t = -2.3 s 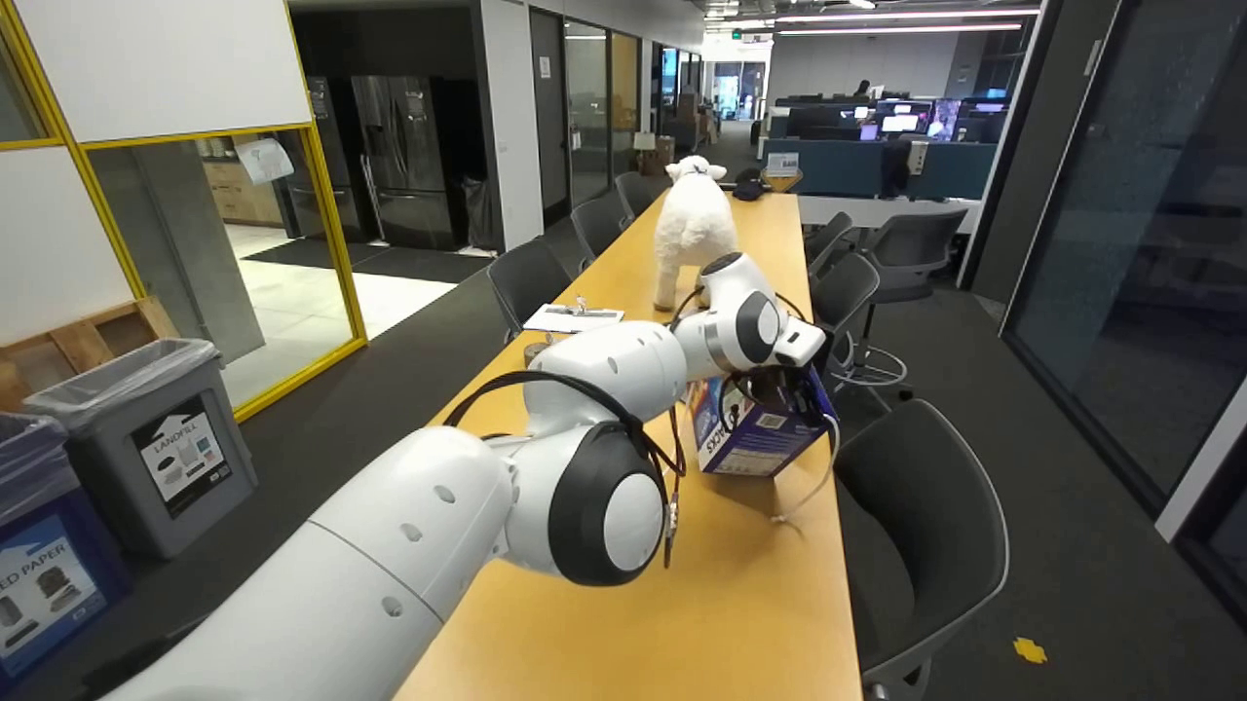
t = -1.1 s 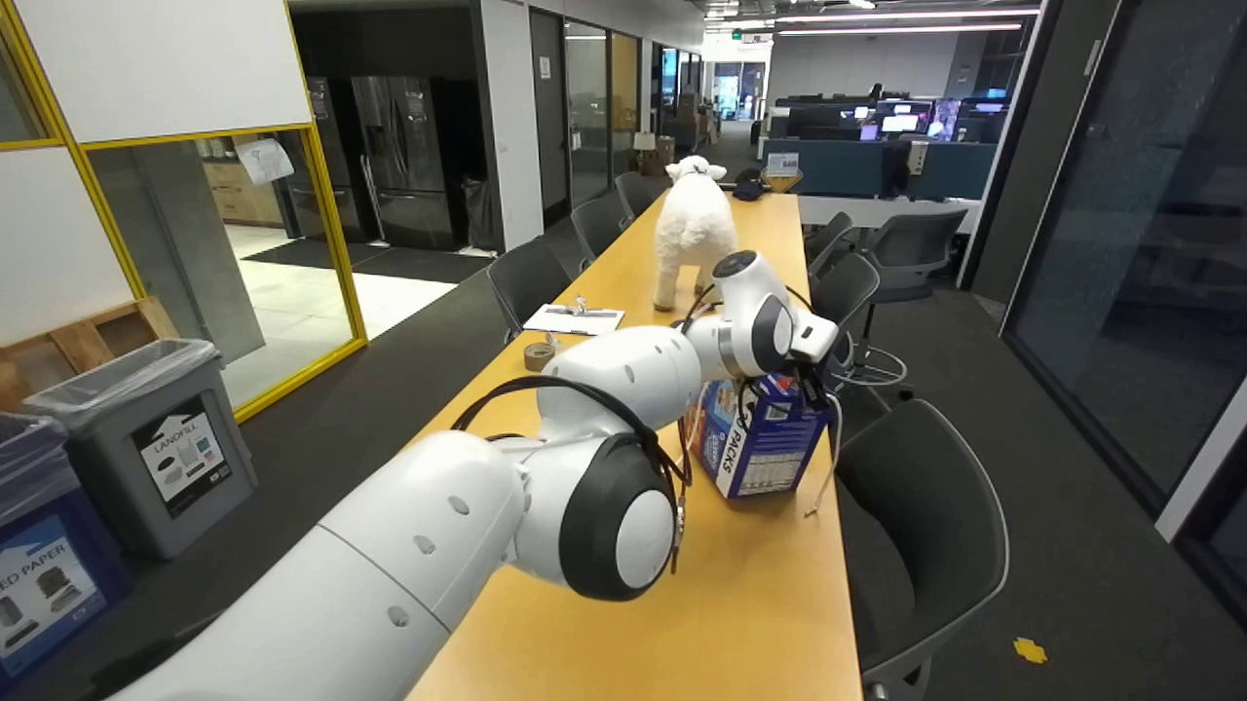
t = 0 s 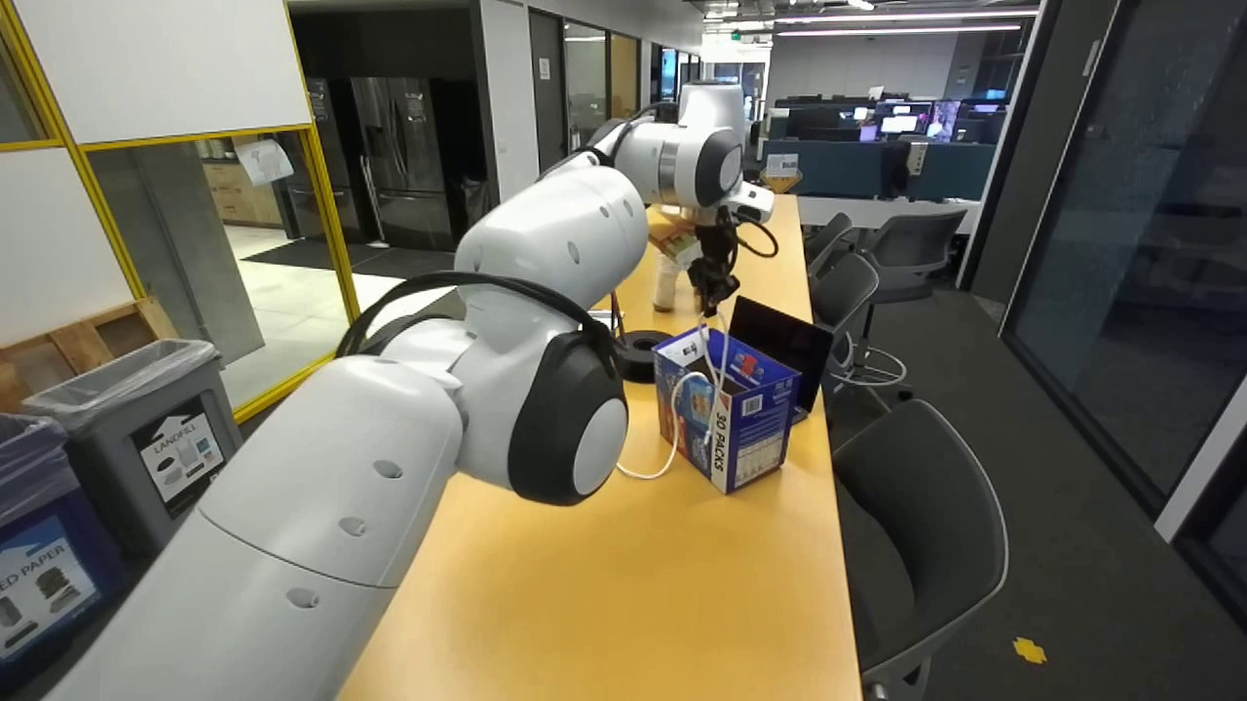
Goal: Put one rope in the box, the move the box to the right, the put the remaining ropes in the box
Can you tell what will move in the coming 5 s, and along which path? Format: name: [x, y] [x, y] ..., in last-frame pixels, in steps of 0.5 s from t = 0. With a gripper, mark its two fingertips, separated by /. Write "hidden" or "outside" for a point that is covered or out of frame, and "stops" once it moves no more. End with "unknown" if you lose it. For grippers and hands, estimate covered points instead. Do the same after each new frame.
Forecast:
white rope: [686, 397] [700, 384] [707, 376] [712, 368] [703, 373] [697, 395] [686, 411] stops
gripper: [713, 316]/[711, 315] [746, 291]/[744, 289] [769, 279]/[767, 277] [767, 244]/[766, 242] [746, 252]/[744, 250] [726, 310]/[724, 309] [712, 354]/[703, 345] [706, 368]/[678, 347] [674, 380]/[642, 357] [649, 403]/[618, 380] [635, 439]/[607, 416]

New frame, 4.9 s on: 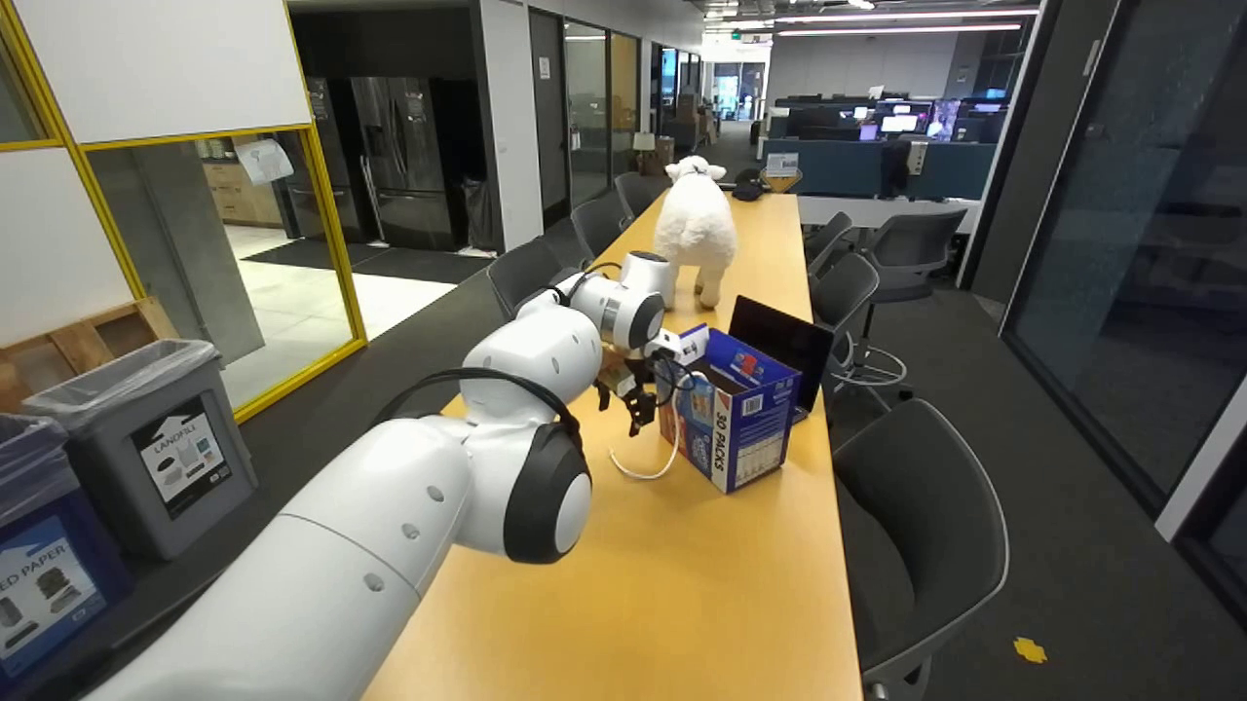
white rope: [682, 417] [682, 417] [682, 417] [682, 417] [682, 418] [680, 422] [675, 429] [683, 418] [692, 403] [702, 388] [716, 374]
gripper: [634, 435]/[606, 412] [637, 476]/[612, 452] [649, 501]/[627, 475] [666, 492]/[646, 464] [666, 501]/[648, 473] [663, 504]/[646, 476] [660, 497]/[653, 485] [658, 491]/[657, 490] [684, 470]/[683, 468] [730, 389]/[728, 387] [748, 322]/[746, 320]

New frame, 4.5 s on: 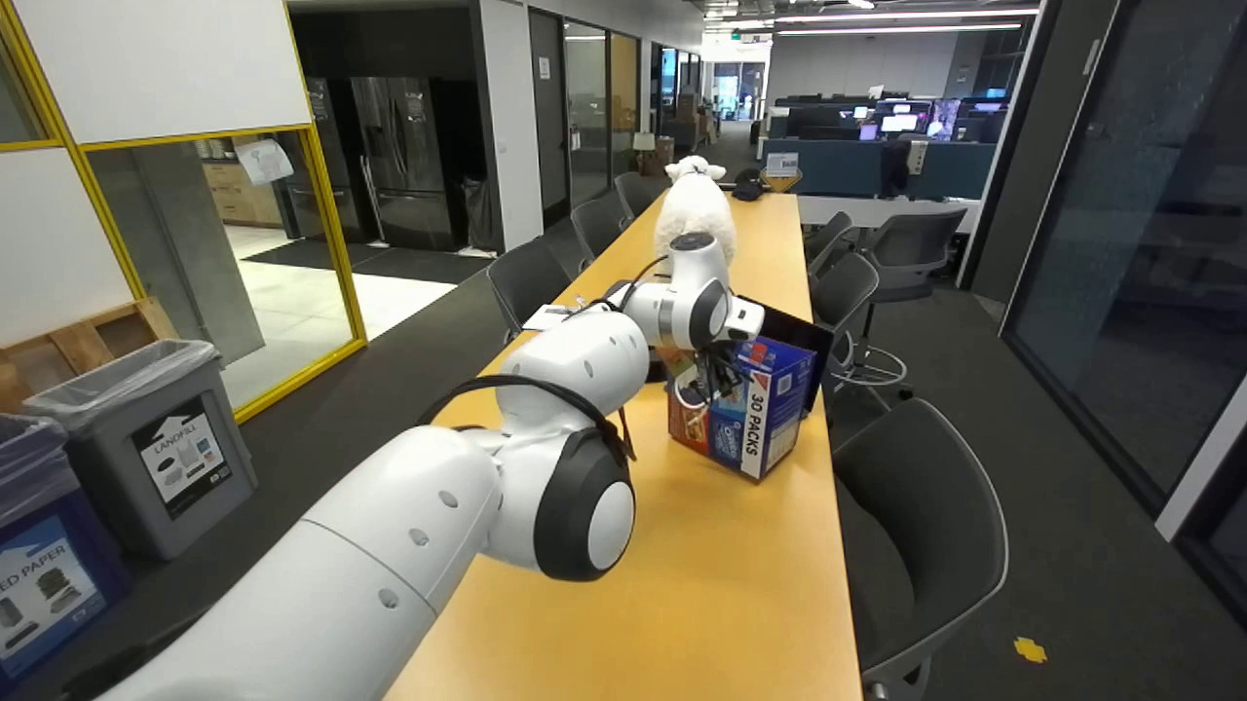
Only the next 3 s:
white rope: [701, 389] [715, 375] [729, 360] [723, 362] hidden hidden hidden
gripper: [728, 395]/[726, 393] [747, 325]/[746, 323] [752, 307]/[750, 305] [734, 335]/[733, 333] [728, 356]/[725, 348] [733, 375]/[715, 353] [779, 360]/[741, 338]

